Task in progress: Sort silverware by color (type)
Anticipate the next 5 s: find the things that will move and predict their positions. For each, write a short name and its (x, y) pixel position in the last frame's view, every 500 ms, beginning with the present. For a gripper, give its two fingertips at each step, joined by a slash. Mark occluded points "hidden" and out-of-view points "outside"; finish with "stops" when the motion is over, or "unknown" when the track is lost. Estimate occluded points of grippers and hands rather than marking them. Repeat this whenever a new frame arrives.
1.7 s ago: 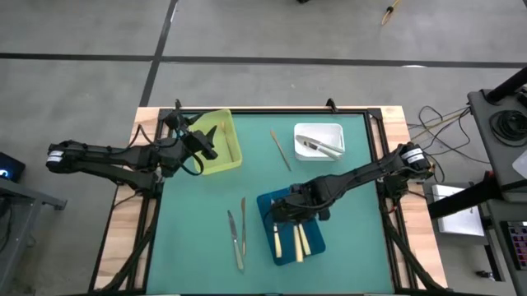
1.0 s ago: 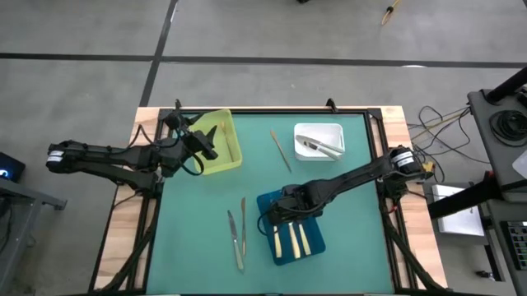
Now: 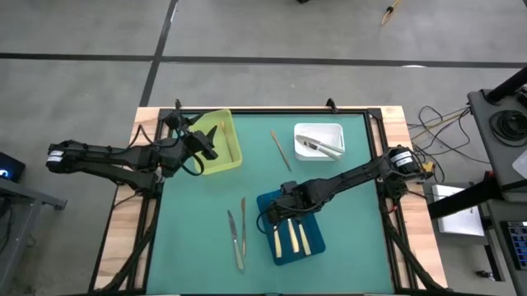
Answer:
robot's left gripper: (205, 113)/(216, 125) (205, 113)/(216, 125) (205, 113)/(216, 125) (205, 113)/(216, 125) (207, 114)/(217, 126) (212, 122)/(222, 134) (217, 126)/(227, 138) (212, 120)/(223, 132) (220, 121)/(229, 134) (219, 122)/(229, 135) (221, 137)/(230, 149)
robot's right gripper: (285, 213)/(287, 212) (285, 216)/(287, 215) (285, 216)/(288, 215) (284, 216)/(287, 215) (280, 208)/(282, 206) (278, 191)/(278, 189) (278, 161)/(278, 159) (292, 144)/(293, 142) (302, 146)/(303, 145) (295, 141)/(297, 139) (287, 137)/(289, 136)

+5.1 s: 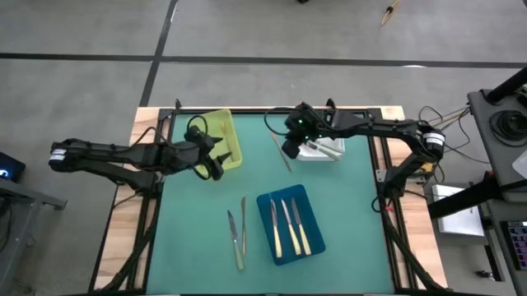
robot's left gripper: (223, 139)/(231, 151) (230, 183)/(237, 190) (228, 206)/(238, 209) (224, 221)/(237, 223) (223, 227)/(236, 230) (221, 229)/(234, 233) (222, 229)/(235, 234) (222, 227)/(235, 230) stops
robot's right gripper: (285, 137)/(286, 136) (275, 131)/(276, 129) (293, 129)/(294, 127) (296, 125)/(297, 123) (297, 124)/(298, 121) stops

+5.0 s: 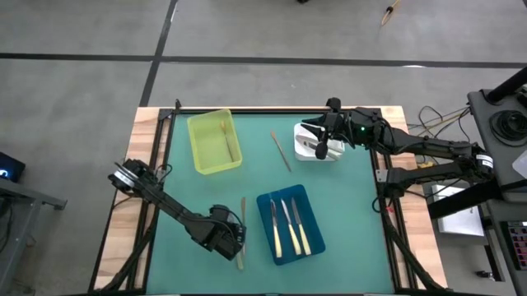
pale green-handled knife: (236, 241) (221, 243) (213, 245) (211, 244) (212, 243) (213, 243) (214, 242) (216, 241) (220, 241) stops
robot's left gripper: (219, 226)/(231, 230) (209, 227)/(222, 231) (209, 231)/(222, 235) (210, 241)/(221, 250) (208, 245)/(219, 254) (208, 245)/(218, 252) (210, 247)/(212, 249) (213, 244)/(214, 245) (218, 239)/(218, 240) (225, 249)/(225, 249) (222, 245)/(228, 249)
robot's right gripper: (301, 124)/(301, 122) (301, 124)/(301, 122) (301, 124)/(301, 122) (301, 125)/(301, 122) (301, 126)/(302, 124) (301, 127)/(302, 124) (301, 127)/(302, 125) (302, 130)/(303, 127) (303, 133)/(304, 130) (304, 133)/(304, 131) (306, 138)/(307, 136)

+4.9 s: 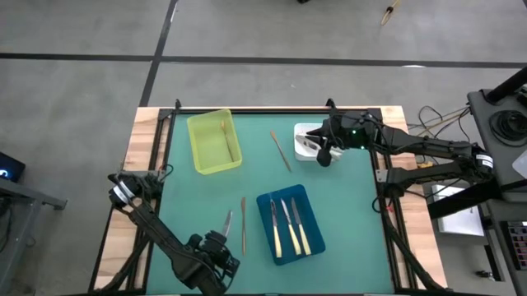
robot's left gripper: (222, 248)/(226, 250) (218, 242)/(230, 248) (220, 243)/(223, 244) (221, 241)/(221, 241) (222, 238)/(223, 238) (221, 241)/(223, 241) (216, 241)/(226, 248) (214, 243)/(225, 249) (214, 243)/(222, 247) (217, 244)/(218, 245) (223, 225)/(224, 225)

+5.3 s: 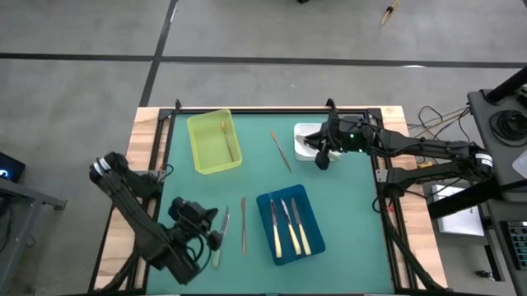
robot's left gripper: (216, 209)/(216, 209) (210, 211)/(210, 211) (216, 237)/(216, 237) (223, 241)/(223, 241) (218, 237)/(225, 241) (218, 236)/(225, 240) (222, 237)/(222, 237) (221, 235)/(221, 235) (224, 240)/(224, 240) (218, 229)/(218, 229) (226, 230)/(227, 231)
robot's right gripper: (304, 141)/(304, 139) (304, 144)/(305, 142) (308, 154)/(308, 152) (307, 156)/(308, 154) (307, 155)/(307, 153) (306, 158)/(307, 157) (306, 159)/(307, 157) (307, 160)/(308, 158) (306, 160)/(307, 158) (305, 159)/(306, 157) (303, 156)/(304, 154)

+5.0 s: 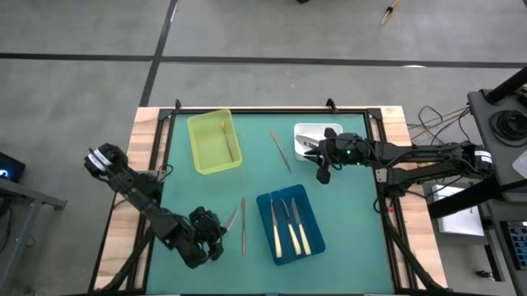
pale green-handled knife: (223, 234) (223, 234) (223, 234) (223, 235) (222, 235) (219, 234) (217, 234) (216, 233) (211, 229) stops
robot's left gripper: (226, 230)/(227, 231) (222, 222)/(229, 233) (221, 227)/(228, 237) (221, 229)/(227, 238) (222, 231)/(226, 236) (222, 232)/(223, 233) (219, 230)/(219, 231) (219, 229)/(219, 229) (217, 229)/(217, 229) (207, 226)/(207, 226) (204, 219)/(204, 219)
robot's right gripper: (303, 156)/(304, 154) (302, 155)/(303, 153) (302, 155)/(303, 153) (302, 155)/(303, 153) (302, 155)/(303, 153) (302, 155)/(303, 153) (302, 155)/(303, 153) (302, 155)/(303, 153) (302, 155)/(303, 153) (301, 154)/(302, 152) (285, 150)/(285, 147)

